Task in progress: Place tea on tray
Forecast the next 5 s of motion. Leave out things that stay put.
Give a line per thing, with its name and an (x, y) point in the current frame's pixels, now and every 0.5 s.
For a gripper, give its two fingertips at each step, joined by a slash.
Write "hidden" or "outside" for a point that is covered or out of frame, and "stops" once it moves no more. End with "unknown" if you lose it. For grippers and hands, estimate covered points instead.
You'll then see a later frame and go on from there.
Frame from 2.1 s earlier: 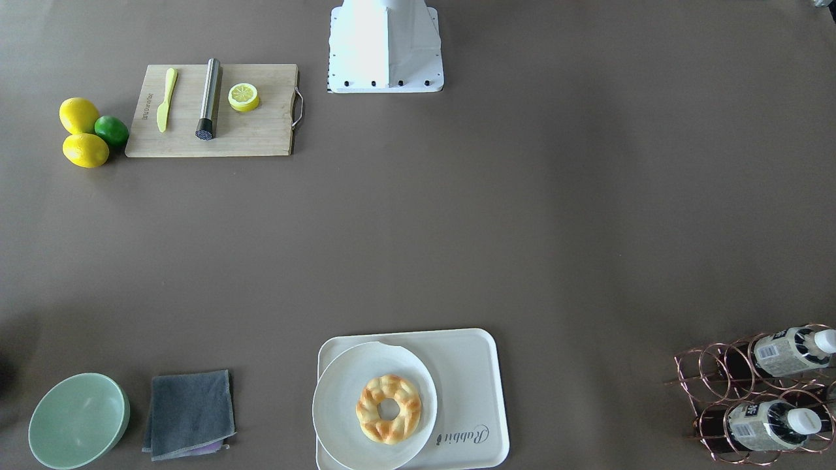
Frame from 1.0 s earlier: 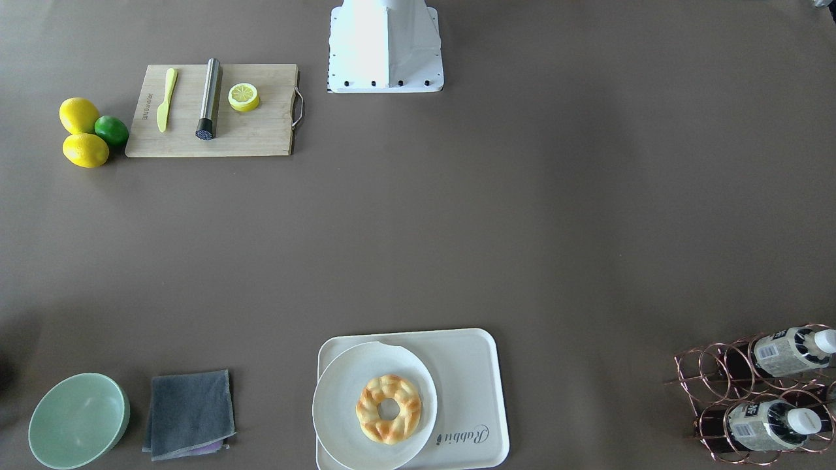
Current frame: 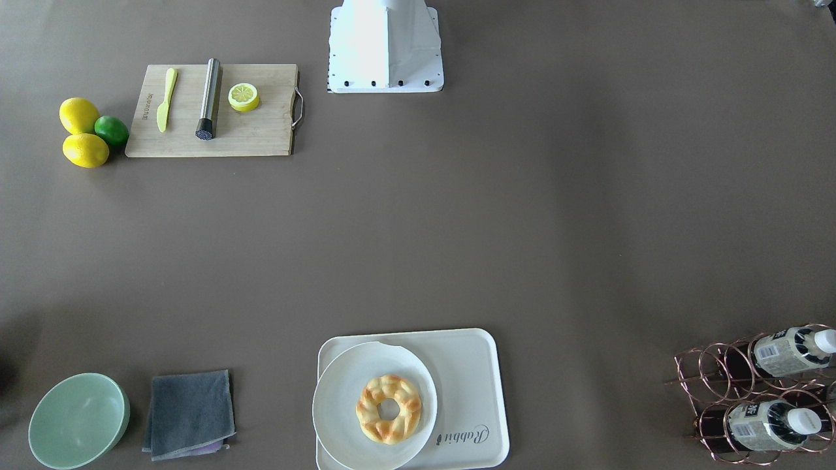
tea bottle with white cap: (780, 354) (780, 354) (780, 354) (780, 354) (780, 354) (780, 354) (779, 354) (778, 353) (776, 353) (788, 346) (792, 329)
robot's left gripper: outside outside outside outside outside/(819, 193) outside/(811, 274) outside/(806, 334) outside/(795, 345) (824, 349)/(800, 345) outside/(823, 339) outside

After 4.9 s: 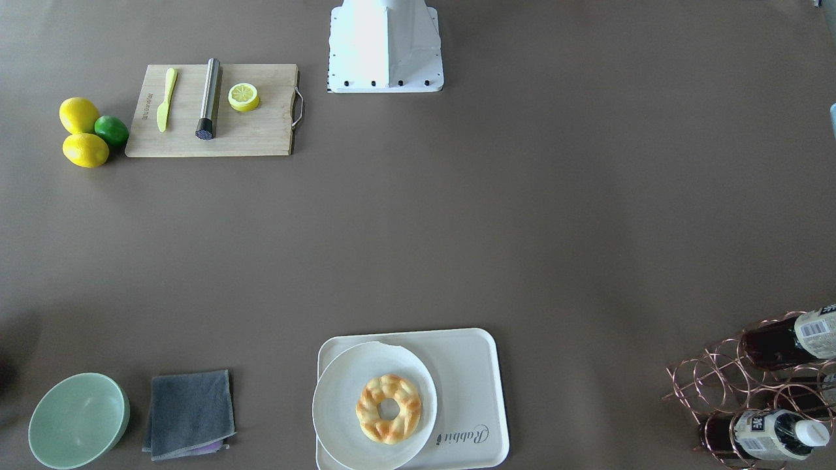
tea bottle with white cap: (805, 337) (761, 311) (705, 282) (585, 244) (465, 206) (405, 186) (396, 183) (392, 188) stops
robot's left gripper: outside outside (767, 270)/(743, 270) (578, 231)/(554, 233) (452, 180)/(430, 182) (420, 160)/(400, 162) (408, 158)/(389, 159) (404, 164)/(385, 164) (415, 162)/(374, 162) (436, 155)/(381, 154) (567, 167)/(506, 163)

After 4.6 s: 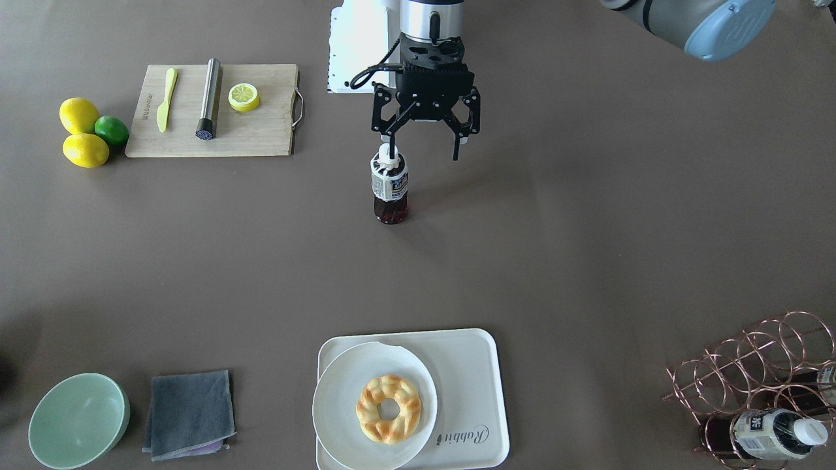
tea bottle with white cap: (389, 187) (389, 187) (389, 187) (389, 187) (389, 187) (389, 187) (389, 187) (389, 187) (389, 187) (394, 191) (409, 203)
robot's left gripper: (452, 158)/(396, 156) (603, 167)/(541, 164) outside/(769, 156) outside outside outside stops
robot's right gripper: outside outside (206, 197)/(151, 198) (378, 132)/(321, 136) (434, 127)/(379, 129) (425, 149)/(369, 150) (417, 161)/(366, 162) (401, 164)/(378, 165) (399, 159)/(377, 159) stops

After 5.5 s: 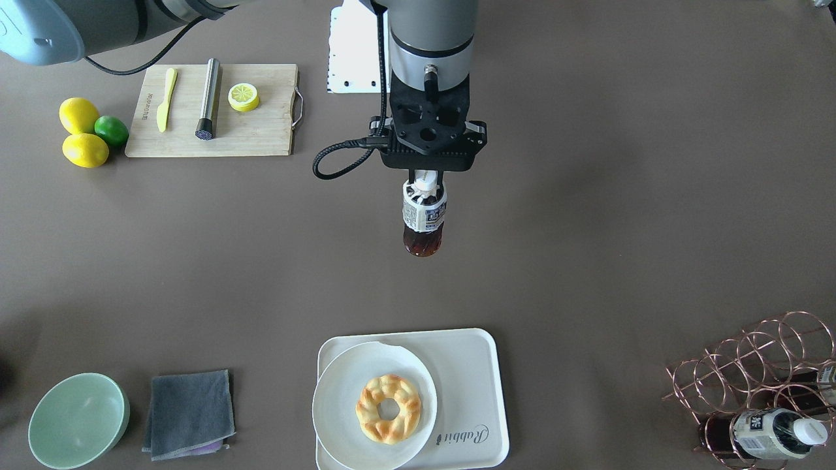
tea bottle with white cap: (423, 215) (441, 271) (459, 327) (467, 366) (469, 377) stops
robot's right gripper: (432, 179)/(409, 178) (448, 257)/(424, 256) (471, 306)/(446, 306) (478, 343)/(455, 344) (478, 353)/(455, 355) (482, 348)/(459, 350) (485, 347)/(462, 349) (497, 346)/(453, 349) (525, 329)/(455, 336) (441, 248)/(367, 256) (200, 223)/(124, 234)

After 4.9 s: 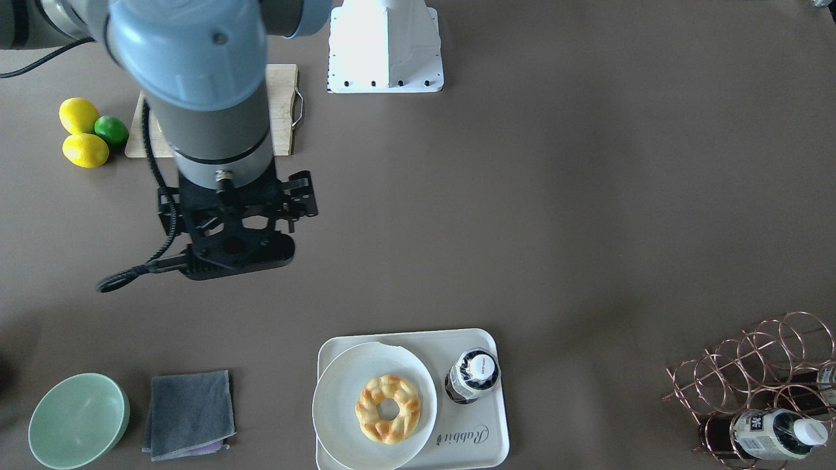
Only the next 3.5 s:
robot's right gripper: (281, 224)/(207, 235) (34, 225)/outside outside outside outside outside stops

